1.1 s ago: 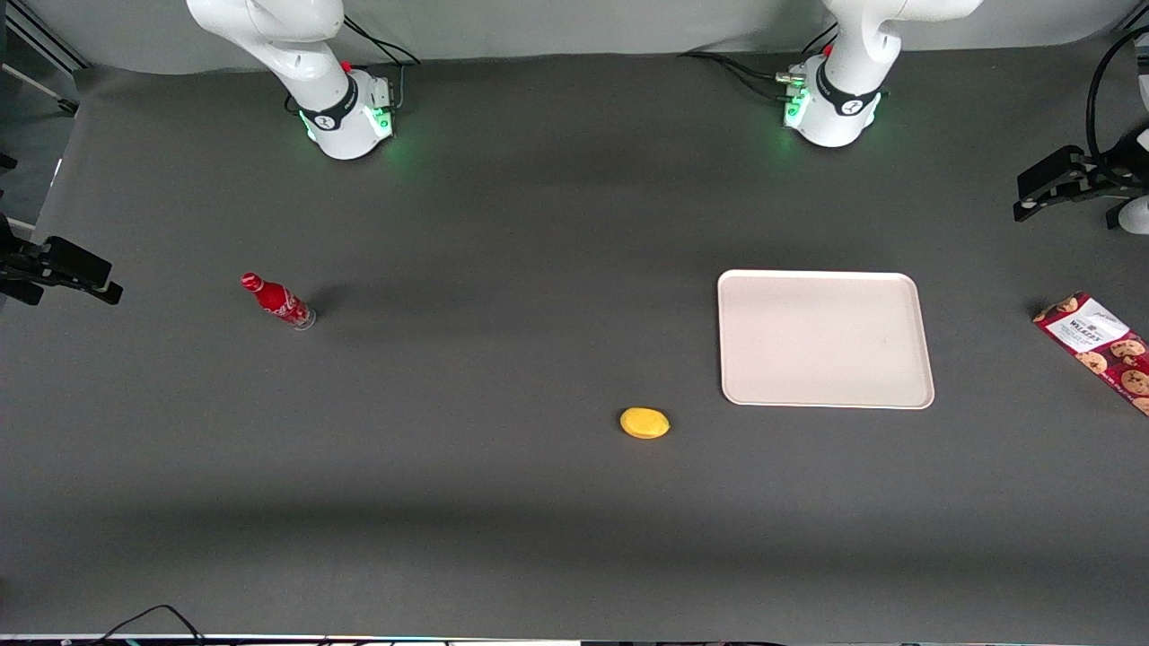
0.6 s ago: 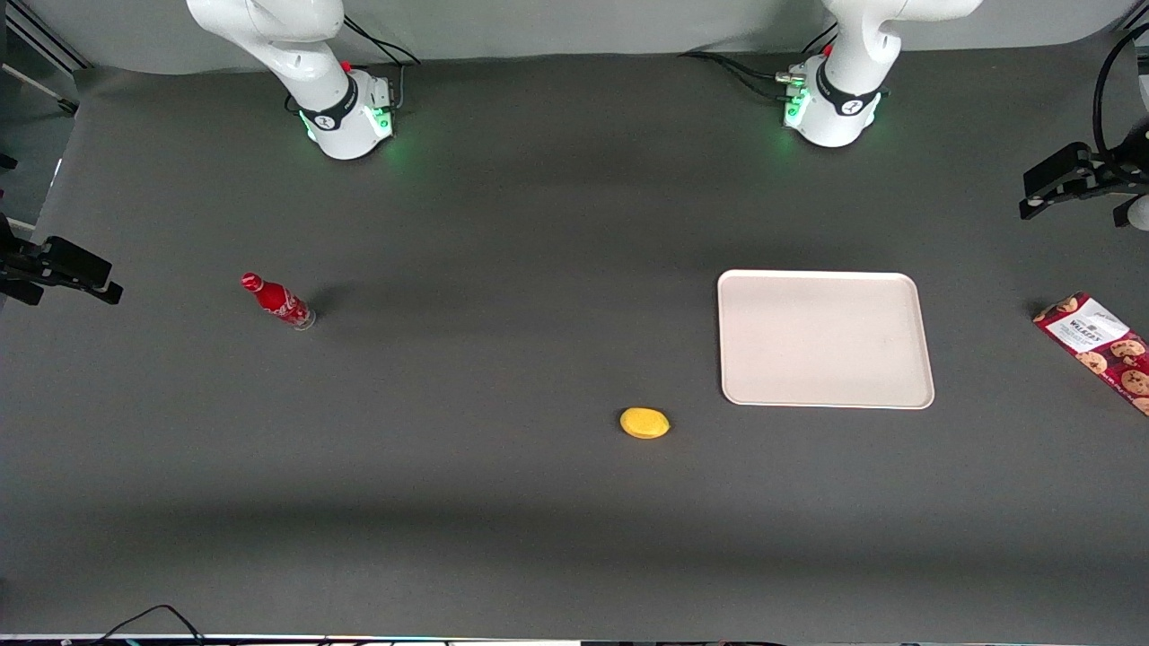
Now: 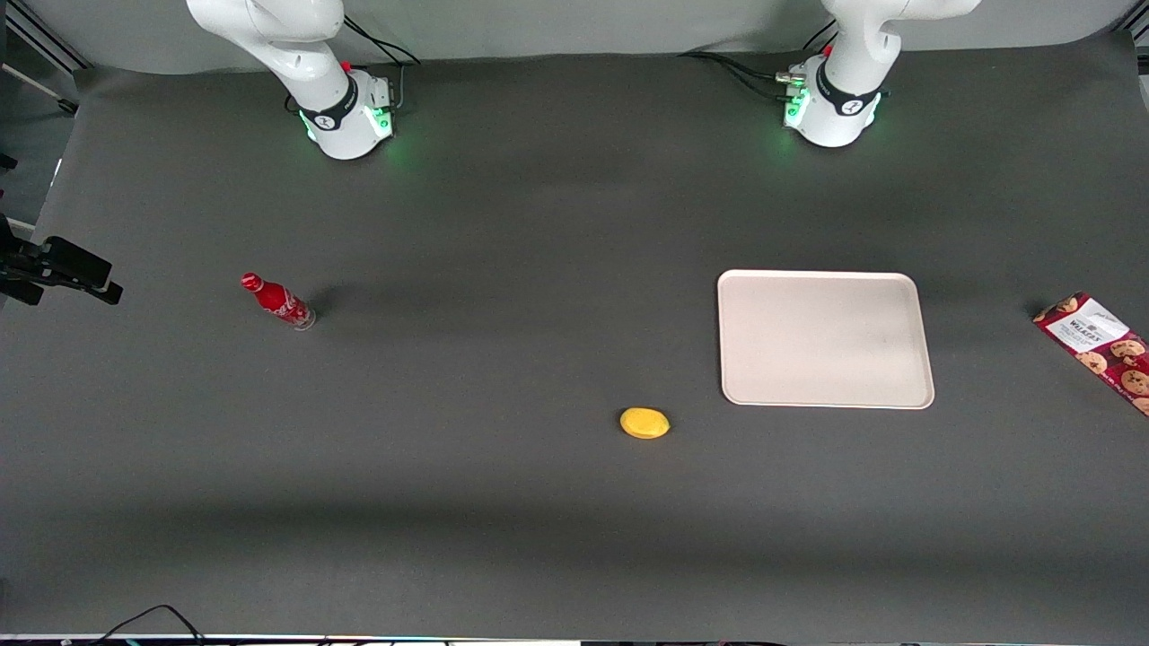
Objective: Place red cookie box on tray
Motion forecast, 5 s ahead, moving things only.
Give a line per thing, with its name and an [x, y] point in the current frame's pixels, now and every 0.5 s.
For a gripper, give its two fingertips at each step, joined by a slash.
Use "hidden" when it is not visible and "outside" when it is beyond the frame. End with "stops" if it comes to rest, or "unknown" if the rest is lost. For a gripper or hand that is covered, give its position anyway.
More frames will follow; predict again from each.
red cookie box: [1109, 357] [1109, 357] [1109, 357] [1110, 357] [1115, 355] hidden hidden hidden [1002, 303] [951, 314] [927, 327]
right gripper: outside outside outside [1111, 348]/[1104, 357] [1108, 346]/[1102, 355] outside outside outside [991, 289]/[989, 303] [940, 300]/[940, 312] [911, 310]/[914, 323]

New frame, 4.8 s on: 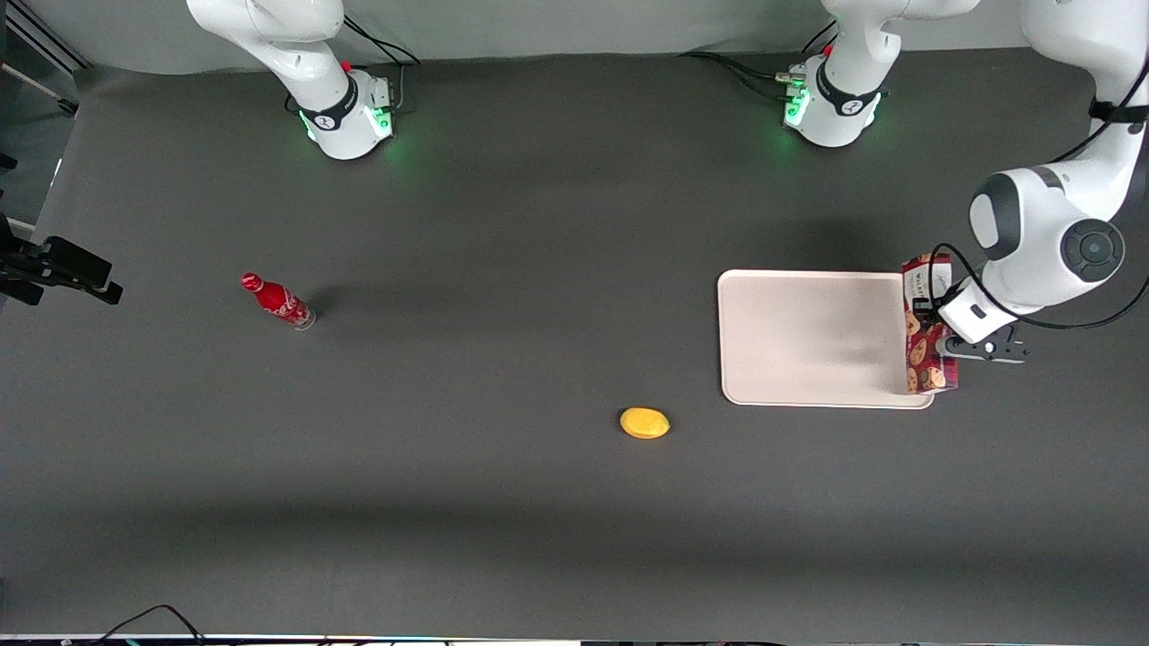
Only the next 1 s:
right gripper: [914, 307]/[917, 319] [907, 315]/[910, 328] [948, 308]/[947, 324]

